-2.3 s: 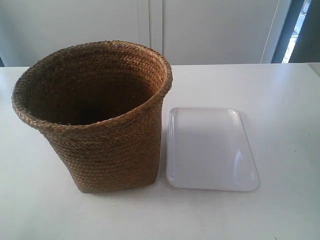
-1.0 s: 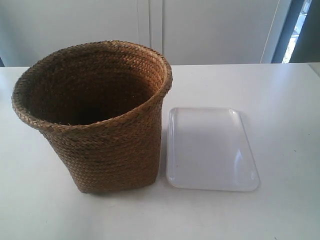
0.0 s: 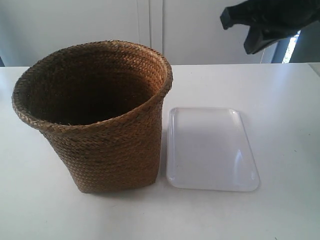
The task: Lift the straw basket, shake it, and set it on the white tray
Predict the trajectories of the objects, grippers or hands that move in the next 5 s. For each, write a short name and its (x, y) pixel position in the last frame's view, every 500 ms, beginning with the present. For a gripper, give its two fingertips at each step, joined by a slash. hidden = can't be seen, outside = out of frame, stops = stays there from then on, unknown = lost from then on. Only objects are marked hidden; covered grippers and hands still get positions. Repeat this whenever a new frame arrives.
brown straw basket: (99, 112) (100, 112) (101, 112) (104, 104) (109, 85) (115, 71) (126, 84) (134, 90) (135, 87) (136, 85) (138, 86)
red cylinders: hidden hidden hidden hidden hidden (140, 102) (145, 103) (149, 107) (151, 108) (151, 103) (151, 105)
robot's left gripper: outside/(2, 42) (15, 53)/(40, 50) (29, 69)/(58, 64) (49, 94)/(72, 91) (66, 79)/(73, 78) (77, 58)/(85, 58) (85, 72)/(95, 73) (76, 48)/(86, 49) (79, 50)/(89, 51) (74, 49)/(84, 51) (74, 48)/(85, 50)
robot's right gripper: (246, 50)/(246, 50) (155, 55)/(182, 55) (151, 74)/(179, 73) (154, 91)/(171, 91) (150, 72)/(163, 72) (165, 43)/(180, 42) (173, 73)/(188, 69) (186, 64)/(200, 58) (186, 63)/(200, 57) (190, 59)/(205, 53) (203, 56)/(219, 48)

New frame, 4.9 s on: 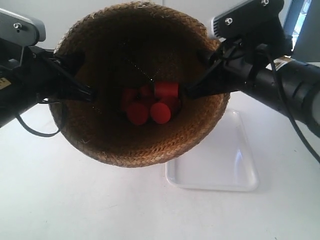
brown straw basket: (138, 85) (138, 91) (136, 87) (137, 90) (141, 92) (148, 73) (148, 82) (146, 106) (146, 122) (153, 75) (154, 102)
red cylinders: (151, 104) (151, 109) (147, 112) (148, 119) (151, 122) (160, 108) (161, 114) (156, 132) (155, 155) (161, 121) (162, 140)
robot's left gripper: (74, 47)/(85, 49) (74, 51)/(85, 53) (65, 26)/(78, 30) (77, 48)/(89, 50) (98, 56)/(109, 59) (78, 16)/(92, 20) (95, 40)/(106, 43) (79, 21)/(93, 26) (94, 70)/(105, 74) (49, 15)/(65, 22) (102, 67)/(113, 71)
robot's right gripper: (200, 56)/(216, 49) (202, 58)/(218, 49) (202, 34)/(221, 24) (199, 48)/(217, 40) (201, 64)/(217, 56) (218, 26)/(242, 14) (219, 53)/(238, 46) (219, 58)/(241, 48) (211, 78)/(228, 71) (258, 11)/(284, 1) (224, 66)/(242, 60)

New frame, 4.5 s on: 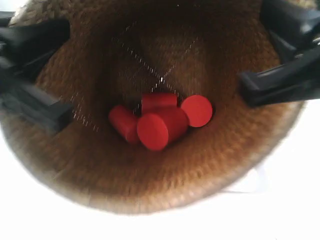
brown straw basket: (153, 75) (154, 102) (155, 121) (154, 108) (157, 88) (158, 86) (152, 105) (152, 111) (152, 117) (181, 105) (204, 76)
red cylinders: (161, 121) (162, 140) (163, 151) (167, 133) (171, 123) (171, 121) (164, 140) (164, 144) (164, 149) (185, 151) (204, 128)
robot's left gripper: (49, 15)/(65, 22) (102, 67)/(113, 71) (107, 63)/(118, 68) (115, 67)/(124, 71) (112, 55)/(122, 59) (102, 59)/(113, 64) (99, 58)/(110, 63) (76, 37)/(91, 45) (98, 61)/(110, 66) (132, 35)/(143, 37) (151, 35)/(161, 40)
robot's right gripper: (258, 11)/(284, 1) (224, 66)/(242, 60) (225, 66)/(244, 59) (215, 70)/(230, 64) (214, 51)/(231, 45) (211, 49)/(228, 43) (216, 43)/(234, 37) (226, 9)/outside (221, 48)/(241, 41) (254, 38)/(273, 31) (257, 24)/(274, 14)

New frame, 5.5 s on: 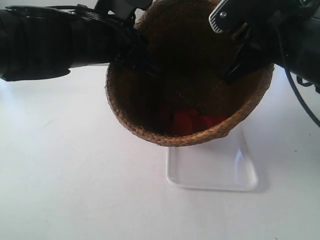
brown straw basket: (191, 71) (199, 75) (195, 74) (212, 79) (218, 81) (210, 77) (210, 81) (209, 83) (204, 83) (185, 87) (181, 99)
red cylinders: (190, 122) (190, 127) (184, 127) (197, 129) (206, 133) (196, 131) (200, 136) (202, 140) (198, 138) (187, 139) (183, 150)
robot's left gripper: (138, 36)/(148, 42) (152, 34)/(162, 37) (143, 33)/(152, 37) (189, 37)/(198, 43) (189, 43)/(198, 50) (184, 40)/(191, 50) (174, 35)/(184, 38) (173, 42)/(182, 43) (173, 42)/(182, 43) (169, 41)/(178, 42) (166, 52)/(175, 53)
robot's right gripper: (234, 34)/(246, 22) (255, 44)/(270, 35) (251, 46)/(265, 37) (268, 43)/(283, 34) (272, 43)/(288, 34) (266, 46)/(281, 37) (263, 47)/(279, 38) (258, 47)/(274, 39) (264, 35)/(280, 33) (216, 29)/(230, 28) (197, 51)/(210, 50)

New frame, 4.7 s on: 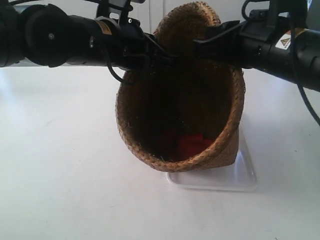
brown straw basket: (182, 95) (180, 102) (178, 99) (194, 96) (209, 94) (213, 94) (214, 95) stops
red cylinders: (186, 147) (181, 152) (180, 150) (189, 145) (197, 140) hidden hidden hidden hidden hidden hidden
robot's left gripper: (168, 47)/(177, 48) (166, 52)/(175, 53) (166, 51)/(175, 53) (167, 41)/(176, 41) (173, 38)/(189, 35) (165, 32)/(201, 23) (164, 9)/(197, 5) (136, 32)/(138, 32) (59, 110)/(61, 111) (48, 118)/(50, 119) outside
robot's right gripper: (200, 38)/(213, 37) (198, 51)/(210, 50) (197, 47)/(209, 46) (213, 41)/(225, 41) (259, 59)/(271, 60) (242, 63)/(275, 62) (248, 16)/(300, 14) outside outside outside outside

